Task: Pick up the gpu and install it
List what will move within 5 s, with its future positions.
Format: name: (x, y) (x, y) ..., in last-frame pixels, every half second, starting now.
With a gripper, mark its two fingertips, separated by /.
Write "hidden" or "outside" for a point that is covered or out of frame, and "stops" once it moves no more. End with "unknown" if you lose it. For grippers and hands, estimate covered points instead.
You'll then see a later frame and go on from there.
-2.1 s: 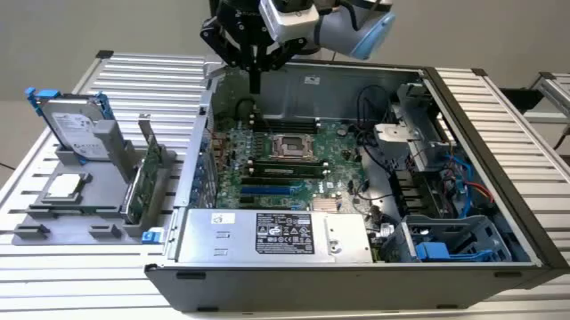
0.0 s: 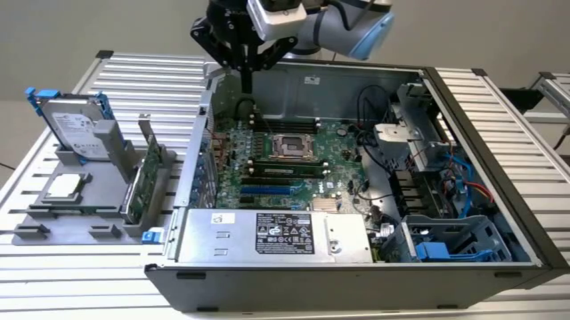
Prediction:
gripper: (250, 88)/(250, 88) (245, 88)/(245, 88) (241, 88)/(241, 88) (237, 88)/(237, 88) (232, 88)/(232, 88) (226, 88)/(226, 88) (221, 87)/(221, 87) (216, 87)/(216, 87) (210, 87)/(210, 87) (205, 87)/(205, 87) (199, 87)/(199, 87)

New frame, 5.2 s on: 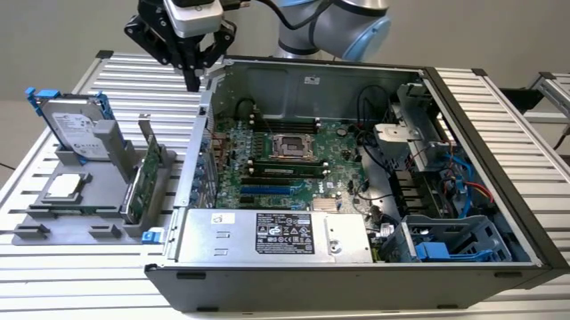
gripper: (197, 87)/(197, 87) (191, 87)/(191, 87) (186, 86)/(186, 86) (180, 86)/(180, 86) (174, 86)/(174, 86) (168, 86)/(168, 86) (161, 86)/(161, 86) (155, 86)/(155, 86) (148, 85)/(148, 85) (142, 85)/(142, 85) (136, 85)/(136, 85)

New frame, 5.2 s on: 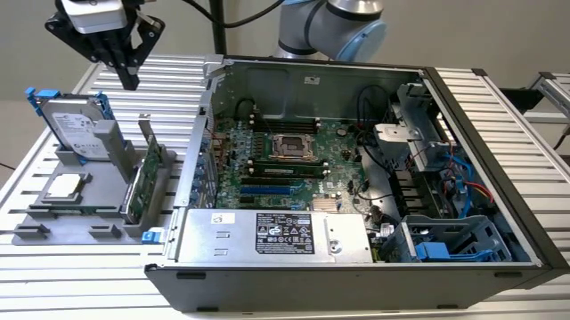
gripper: (134, 85)/(134, 85) (129, 85)/(129, 85) (124, 85)/(124, 85) (118, 85)/(118, 85) (115, 84)/(115, 84) (115, 85)/(115, 85) (114, 86)/(114, 86) (113, 87)/(113, 87) stops

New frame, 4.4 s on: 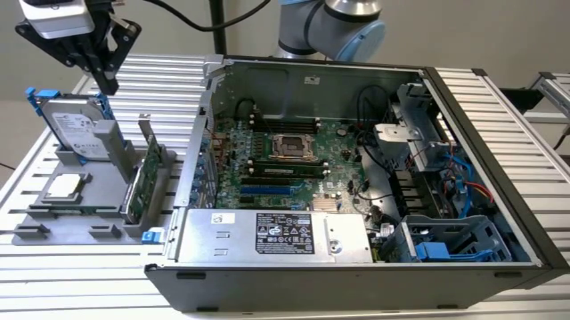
gripper: (113, 90)/(113, 90) (113, 91)/(113, 91) (113, 93)/(113, 93) (113, 95)/(113, 95) (113, 97)/(113, 97) (111, 100)/(111, 100) (110, 102)/(110, 102) (109, 106)/(109, 106) (107, 109)/(107, 109) (106, 112)/(106, 112) (104, 115)/(104, 115)

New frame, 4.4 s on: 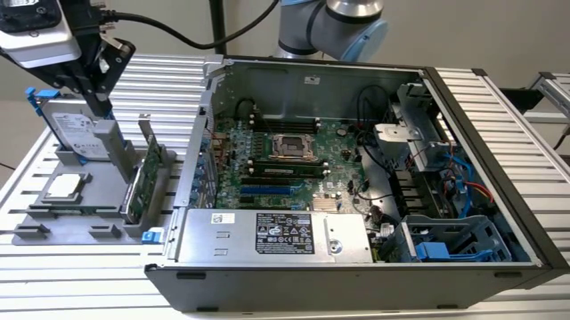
gripper: (106, 111)/(106, 111) (104, 114)/(104, 114) (103, 118)/(103, 118) (101, 120)/(101, 120) (101, 122)/(101, 122) (100, 124)/(100, 124) (99, 124)/(99, 124) (99, 124)/(99, 124) (99, 124)/(99, 124) (131, 118)/(57, 114) (131, 118)/(57, 114)

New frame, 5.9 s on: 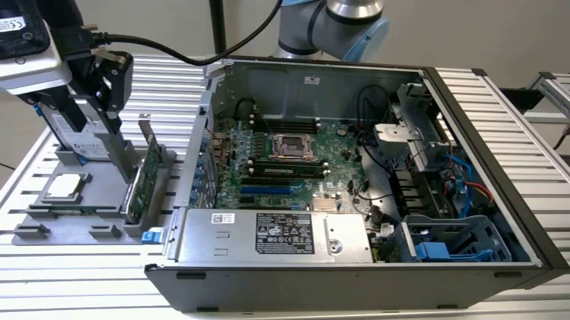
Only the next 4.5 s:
gripper: (133, 122)/(59, 118) (134, 124)/(61, 120) (135, 126)/(62, 122) (136, 128)/(63, 124) (136, 130)/(65, 127) (137, 133)/(66, 129) (138, 135)/(67, 132) (138, 137)/(68, 134) (139, 139)/(70, 136) (140, 141)/(71, 138)

